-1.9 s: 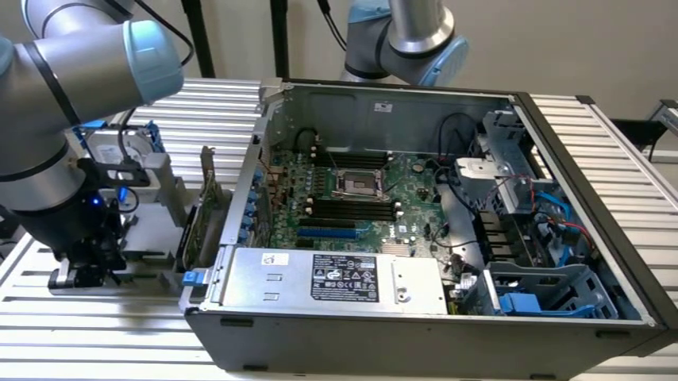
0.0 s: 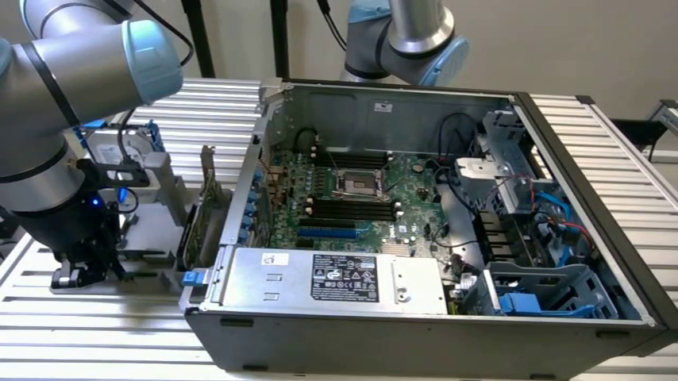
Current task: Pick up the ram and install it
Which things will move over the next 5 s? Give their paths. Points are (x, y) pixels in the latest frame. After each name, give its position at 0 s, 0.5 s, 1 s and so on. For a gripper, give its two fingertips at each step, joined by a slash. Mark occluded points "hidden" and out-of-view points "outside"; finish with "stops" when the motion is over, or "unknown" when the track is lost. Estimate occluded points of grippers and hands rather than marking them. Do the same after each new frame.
green RAM stick: (110, 275) (108, 272) (106, 270) (104, 267) (102, 264) (97, 257) (92, 250) (97, 238) (102, 226) (107, 214) (112, 202)
gripper: (115, 276)/(114, 278) (115, 276)/(114, 278) (114, 274)/(113, 277) (111, 271)/(110, 274) (108, 265)/(107, 268) (103, 256)/(102, 259) (101, 246)/(100, 249) (103, 236)/(102, 238) (107, 224)/(106, 227) (113, 211)/(112, 214) (123, 198)/(122, 201)

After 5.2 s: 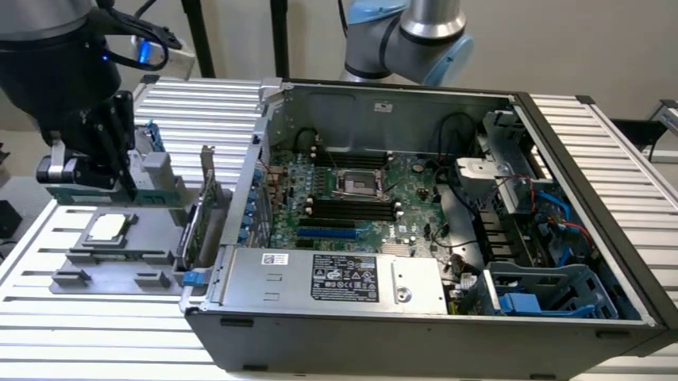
green RAM stick: (114, 197) (130, 191) (146, 185) (165, 181) (186, 179) (208, 178) (230, 178) (252, 177) (274, 176) (296, 174) (313, 170)
gripper: (128, 194)/(127, 197) (141, 185)/(140, 188) (158, 180)/(157, 182) (177, 176)/(176, 178) (199, 174)/(198, 177) (221, 174)/(221, 176) (243, 173)/(243, 176) (264, 173)/(264, 176) (285, 173)/(285, 176) (307, 172)/(307, 174) (326, 169)/(326, 171)

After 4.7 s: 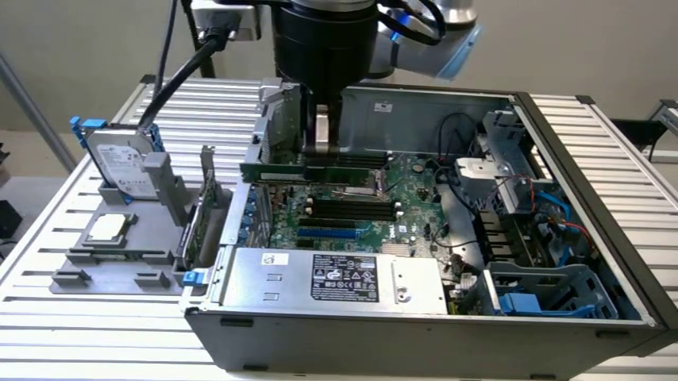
green RAM stick: (305, 174) (319, 168) (331, 162) (337, 157) (344, 151) (351, 146) (356, 143) (359, 143) stops
gripper: (315, 171)/(315, 173) (332, 166)/(332, 169) (340, 158)/(340, 161) (347, 150)/(347, 152) (353, 142)/(353, 144) (360, 140)/(361, 142) (366, 141)/(367, 144) stops

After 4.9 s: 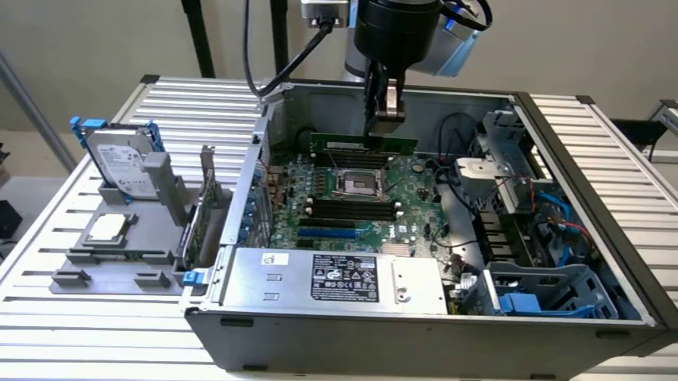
green RAM stick: (363, 143) (362, 144) (360, 145) (358, 146) (357, 151) (357, 155) (356, 160) (356, 165) (356, 170) (356, 175) (357, 180)
gripper: (371, 141)/(371, 143) (371, 141)/(371, 143) (368, 143)/(368, 145) (366, 144)/(366, 146) (365, 148)/(365, 150) (364, 153)/(364, 155) (363, 158)/(363, 160) (362, 163)/(362, 165) (361, 168)/(362, 170) (362, 172)/(362, 174) (363, 177)/(364, 179)

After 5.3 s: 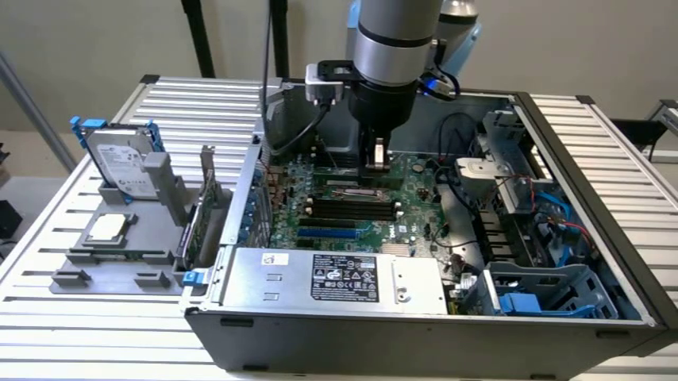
green RAM stick: (357, 183) (357, 186) (357, 190) (356, 193) (356, 197) (356, 199) (356, 200) stops
gripper: (364, 180)/(364, 182) (363, 184)/(364, 186) (363, 189)/(363, 190) (363, 193)/(363, 194) (362, 195)/(362, 197) (362, 197)/(362, 199) stops

